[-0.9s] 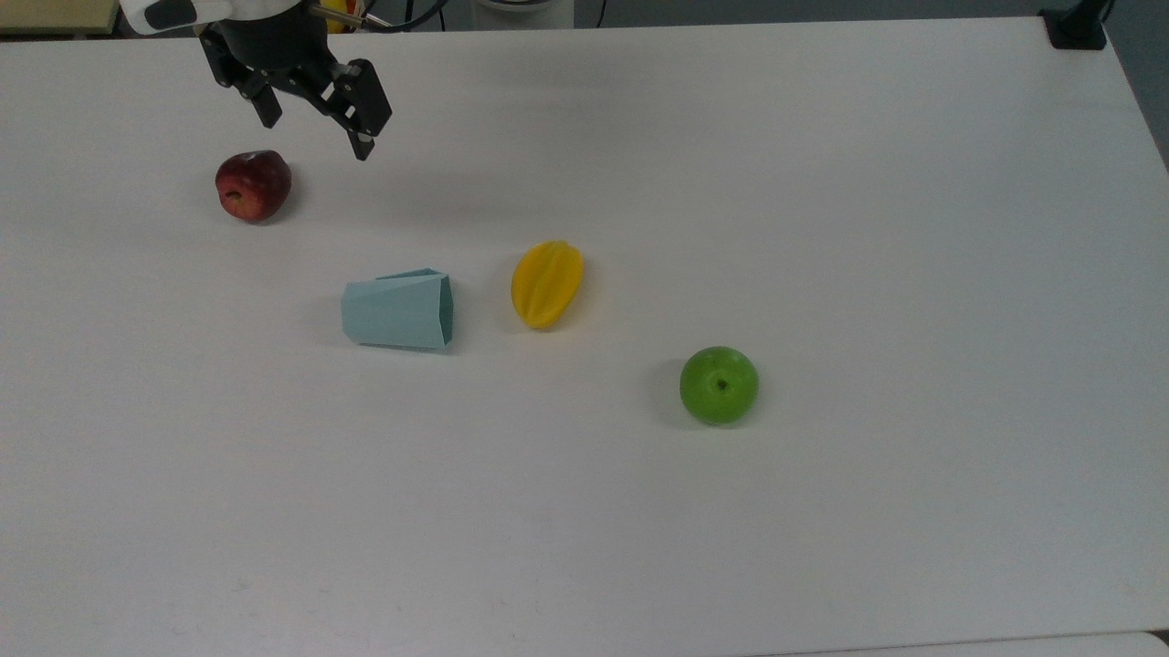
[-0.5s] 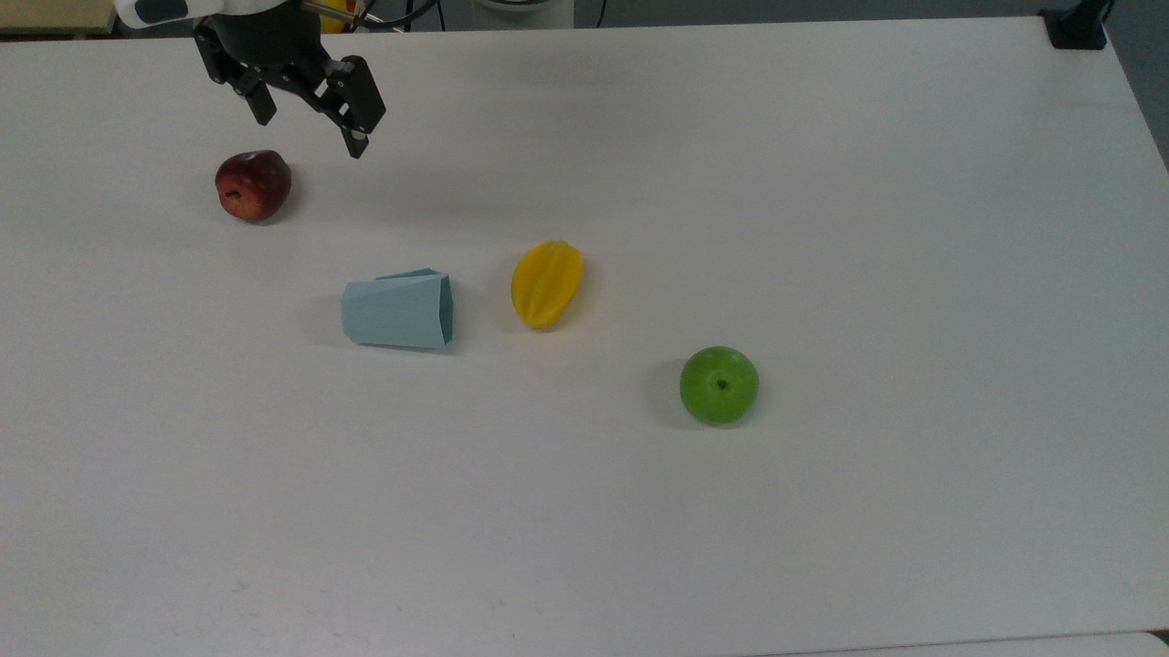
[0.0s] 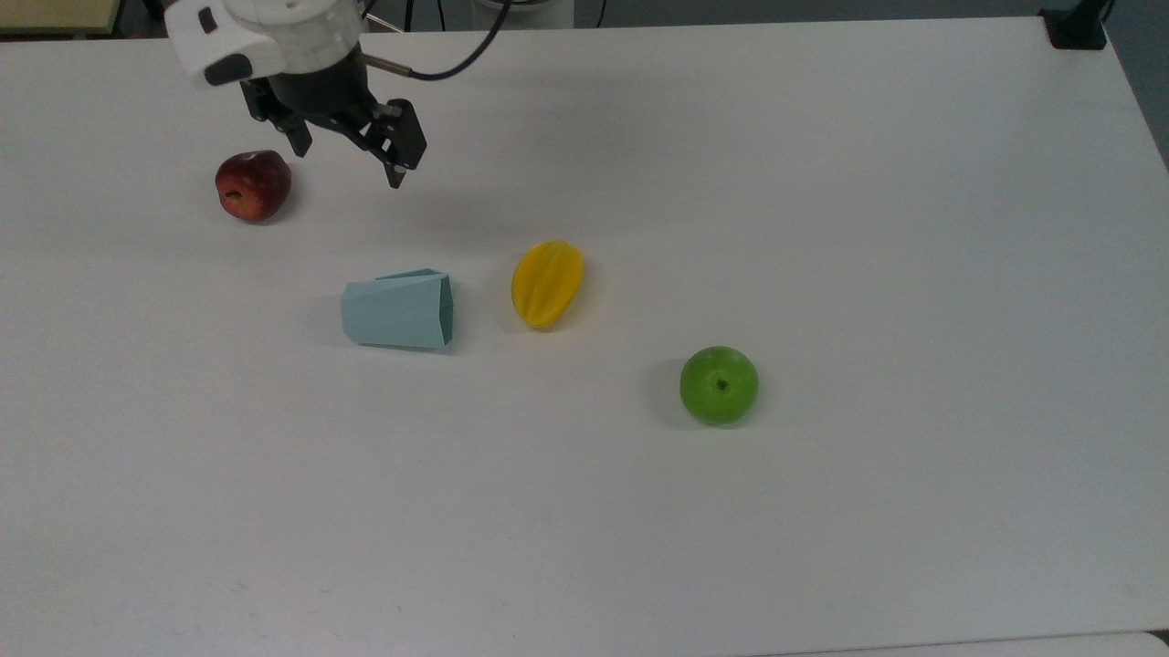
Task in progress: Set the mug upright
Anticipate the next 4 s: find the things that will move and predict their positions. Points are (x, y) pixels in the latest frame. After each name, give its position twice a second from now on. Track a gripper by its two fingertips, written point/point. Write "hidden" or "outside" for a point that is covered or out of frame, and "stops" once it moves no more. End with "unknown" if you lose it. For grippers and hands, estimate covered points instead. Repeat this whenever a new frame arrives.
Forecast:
light blue faceted mug: (398, 310) (398, 310) (398, 310) (392, 310) (384, 311) (398, 303) (424, 296) (442, 301) (435, 301)
gripper: (311, 154)/(394, 180) (350, 221)/(431, 253) (375, 257)/(453, 285) (355, 268)/(431, 295) (365, 284)/(399, 296) (374, 279)/(382, 282) (395, 273)/(403, 276) (409, 281)/(418, 284) (379, 271)/(445, 286)

